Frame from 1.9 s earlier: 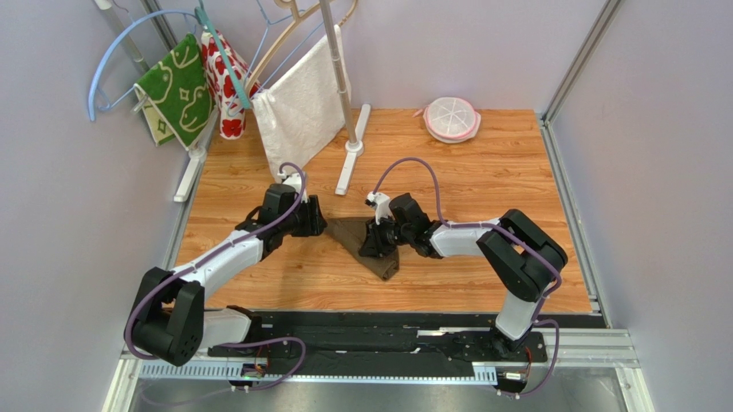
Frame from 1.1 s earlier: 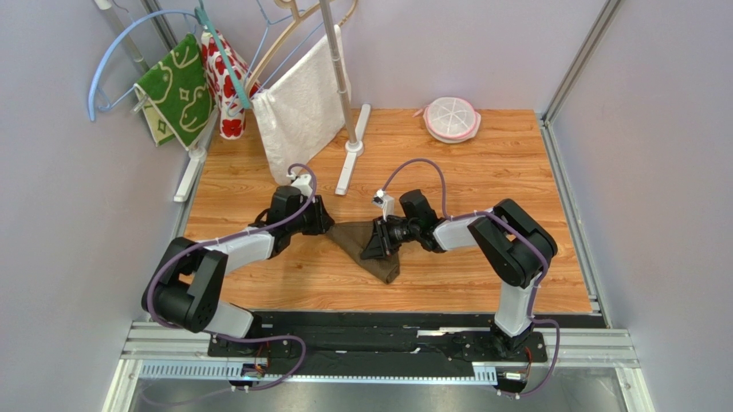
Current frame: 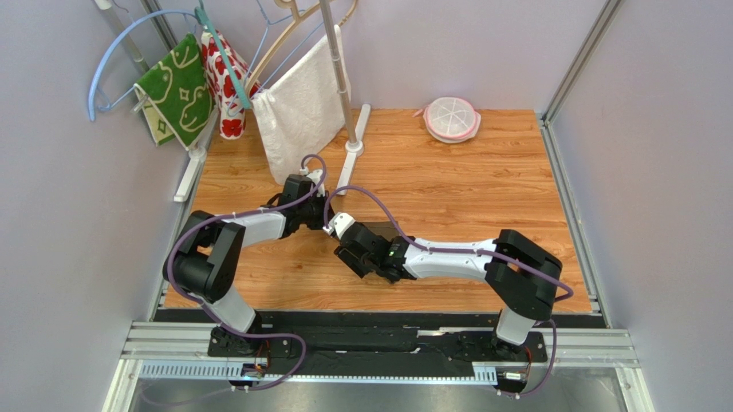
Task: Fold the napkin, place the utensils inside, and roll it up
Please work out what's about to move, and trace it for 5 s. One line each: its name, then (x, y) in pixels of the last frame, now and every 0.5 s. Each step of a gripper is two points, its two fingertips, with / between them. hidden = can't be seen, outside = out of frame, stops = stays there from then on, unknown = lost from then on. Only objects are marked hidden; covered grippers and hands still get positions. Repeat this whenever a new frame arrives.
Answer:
robot's left gripper: (339, 223)/(339, 223) (337, 223)/(341, 223) (312, 213)/(330, 212) (312, 228)/(329, 228) (326, 233)/(337, 232) (338, 232)/(338, 232) stops
robot's right gripper: (356, 261)/(368, 248) (362, 259)/(373, 248) (366, 253)/(371, 249) (366, 258)/(370, 256) (367, 262)/(370, 261) (368, 255)/(378, 251) (357, 260)/(368, 247) (365, 260)/(374, 247) (366, 259)/(375, 246) (366, 260)/(376, 244) (371, 257)/(380, 241)

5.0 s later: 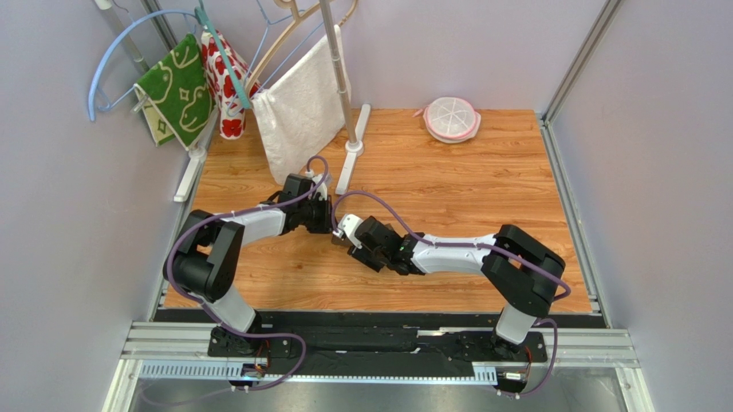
robot's left gripper: (341, 230)/(341, 230) (322, 214)/(342, 215) (323, 228)/(340, 229) (334, 227)/(347, 227) (348, 228)/(348, 228) (350, 223)/(350, 223) (351, 223)/(351, 223) (351, 224)/(352, 224) (334, 208)/(349, 207) (335, 219)/(350, 219) (343, 220)/(357, 218)
robot's right gripper: (371, 256)/(380, 241) (371, 251)/(375, 247) (372, 253)/(375, 251) (372, 251)/(374, 250) (370, 251)/(375, 249) (370, 247)/(384, 236) (372, 260)/(384, 244) (377, 254)/(389, 240) (380, 244)/(385, 241) stops

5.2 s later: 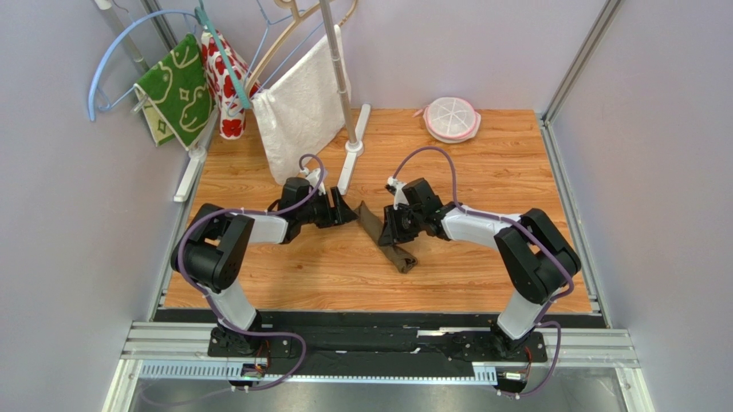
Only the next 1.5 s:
brown napkin: (387, 238) (426, 213) (439, 212) (439, 212)
robot's left gripper: (345, 219)/(358, 216) (338, 202)/(352, 201) (320, 209)/(338, 208) (306, 207)/(327, 206)
robot's right gripper: (382, 242)/(386, 241) (421, 215)/(426, 216) (430, 211)/(445, 214) (440, 203)/(460, 205)

